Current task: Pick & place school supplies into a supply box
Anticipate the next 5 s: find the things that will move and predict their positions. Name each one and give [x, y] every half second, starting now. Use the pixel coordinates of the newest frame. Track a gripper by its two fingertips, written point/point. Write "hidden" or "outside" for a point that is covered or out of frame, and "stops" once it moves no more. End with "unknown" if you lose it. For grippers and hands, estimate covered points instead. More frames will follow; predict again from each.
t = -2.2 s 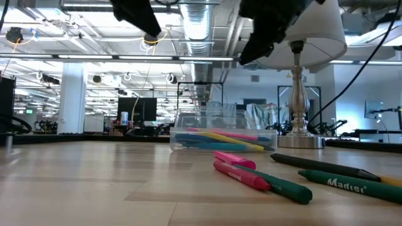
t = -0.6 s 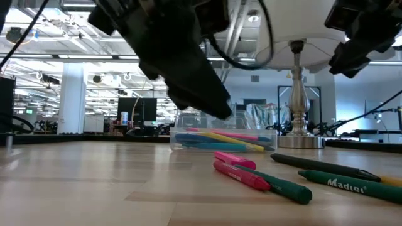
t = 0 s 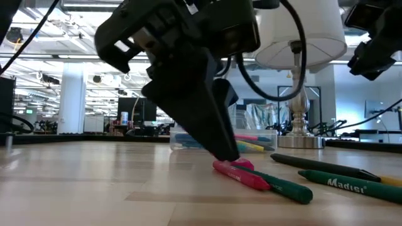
red crayon: [241, 175] [232, 175] [235, 171] [208, 166] [160, 162] [212, 109] [216, 114] [216, 128] [221, 138] stops
green crayon: [273, 183] [274, 183] [289, 176] [295, 173] stops
green crayon: [356, 185] [356, 185] [366, 183] [371, 182] stops
green crayon: hidden [258, 160] [272, 161] [279, 161] stops
robot's left gripper: [237, 160]/[228, 159] [214, 171]/[203, 172] [203, 180]/[198, 181] [158, 195]/[154, 196] [138, 164]/[134, 165] [193, 113]/[192, 113] [204, 113]/[204, 113] [203, 116]/[203, 116] [208, 77]/[208, 76] [181, 17]/[179, 13] [147, 6]/outside
robot's right gripper: [362, 62]/[354, 72] [362, 62]/[354, 72] [360, 62]/[352, 72] [363, 71]/[356, 79] [357, 74]/[352, 81] [358, 74]/[352, 81] [354, 73]/[350, 80] [354, 80]/[349, 86] [336, 67]/[332, 76] [280, 50]/[280, 63] [239, 75]/[244, 87]

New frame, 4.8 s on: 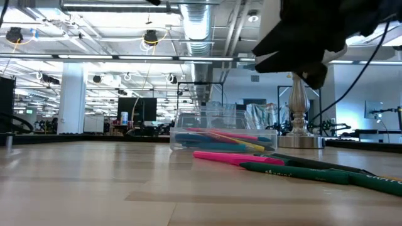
pink highlighter: [238, 159] [238, 159] [238, 159] [238, 159] [238, 159] [240, 159] [249, 159] [255, 159] [259, 159] [236, 149] [204, 149]
black pen: [324, 167] [324, 167] [324, 167] [324, 167] [324, 167] [324, 167] [324, 167] [329, 166] [335, 166] stops
yellow pencil: [384, 180] [384, 180] [384, 180] [384, 180] [384, 180] [384, 180] [384, 180] [384, 175] [384, 170] [391, 166] [397, 163]
robot's left gripper: [160, 3]/outside [135, 10]/[133, 3] outside outside outside [136, 3]/outside [136, 9]/outside [137, 10]/outside [137, 16]/[134, 4] stops
robot's right gripper: [254, 55]/[256, 68] [231, 105]/[238, 113] [219, 127]/[228, 134] [219, 128]/[228, 134] [221, 132]/[230, 139] [225, 148]/[234, 153] [232, 156]/[241, 161] [237, 160]/[246, 163] [245, 164]/[246, 164] [234, 155]/[235, 155] [200, 111]/[200, 112]

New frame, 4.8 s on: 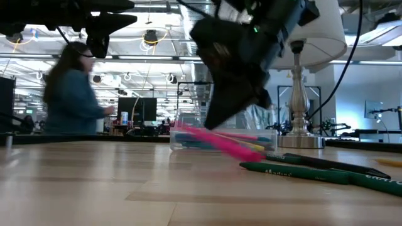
pink highlighter: [222, 143] [176, 158] [166, 161] [166, 161] [165, 161] [166, 161] [176, 159] [198, 153] [202, 133] [209, 115] [217, 115]
robot's left gripper: [137, 16]/[134, 4] [137, 16]/[134, 4] [137, 20]/[134, 9] [137, 24]/[135, 13] [137, 26]/[135, 16] [137, 26]/[135, 16] [137, 28]/[135, 18] [137, 29]/[135, 19] [134, 18]/[132, 7] [126, 9]/outside [121, 7]/outside
robot's right gripper: [208, 128]/[208, 128] [190, 93]/[190, 93] [170, 97]/[170, 100] [164, 125]/[166, 129] [155, 138]/[157, 140] [160, 171]/[163, 170] [185, 180]/[185, 180] [202, 158]/[202, 158] [203, 137]/[203, 137] [209, 114]/[209, 114] [215, 116]/[215, 115]

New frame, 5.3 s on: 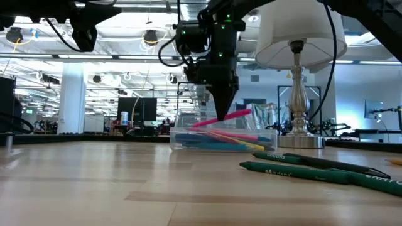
red crayon: [221, 138] [221, 141] [217, 148] stops
pink highlighter: [222, 118] [226, 132] [240, 137] stops
robot's left gripper: [121, 7]/outside [121, 9]/outside [119, 10]/outside [116, 14]/outside [127, 16]/[119, 0] [151, 14]/outside [237, 48]/[234, 38] [256, 98]/[254, 94] [261, 93]/[262, 87] [255, 104]/[254, 99] [270, 145]/[268, 144]
robot's right gripper: [221, 119]/[221, 119] [221, 124]/[223, 124] [224, 106]/[227, 107] [237, 62]/[241, 64] [250, 30]/[253, 33] [288, 25]/[290, 34] [337, 37]/[336, 48] [370, 39]/[363, 52] [357, 24]/[348, 35] [340, 39]/[333, 49] [327, 48]/[323, 57]

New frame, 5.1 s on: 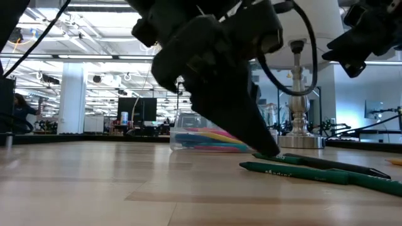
green crayon: [295, 173] [297, 172] [296, 171] [275, 169] [267, 139] [246, 115] [233, 116] [223, 121] [224, 127] [224, 132] [225, 138]
green crayon: [371, 182] [378, 181] [383, 180] stops
robot's left gripper: [279, 152]/[278, 153] [270, 174]/[266, 180] [258, 180]/[257, 180] [246, 177]/[246, 177] [241, 140]/[240, 140] [240, 107]/[240, 107] [217, 116]/[217, 116] [214, 118]/[214, 119] [215, 118]/[215, 118] [234, 82]/[234, 78] [240, 67]/[239, 61]
robot's right gripper: [327, 49]/[323, 58] [328, 54]/[324, 63] [326, 56]/[323, 64] [326, 56]/[323, 64] [325, 56]/[322, 65] [325, 56]/[322, 65] [324, 59]/[322, 68] [321, 65]/[321, 74] [318, 73]/[319, 82] [324, 79]/[325, 90] [332, 78]/[333, 90]

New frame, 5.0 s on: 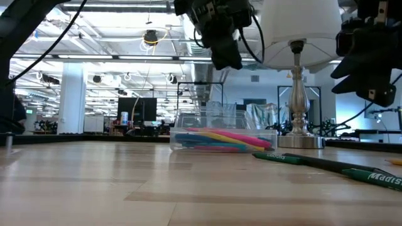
yellow pencil: [398, 163] [398, 163] [398, 163] [398, 163] [398, 163] [398, 163] [397, 163] [395, 164] [391, 155] [364, 116] [296, 95]
robot's left gripper: [240, 67]/[239, 61] [247, 62]/[246, 57] [232, 12]/[229, 6] outside [168, 4]/outside [168, 3]/outside [168, 4]/outside [165, 15]/[166, 11] stops
robot's right gripper: [332, 78]/[333, 90] [340, 85]/[342, 98] [344, 47]/[344, 64] outside outside outside outside outside outside [398, 120]/[398, 120] [279, 96]/[279, 96]

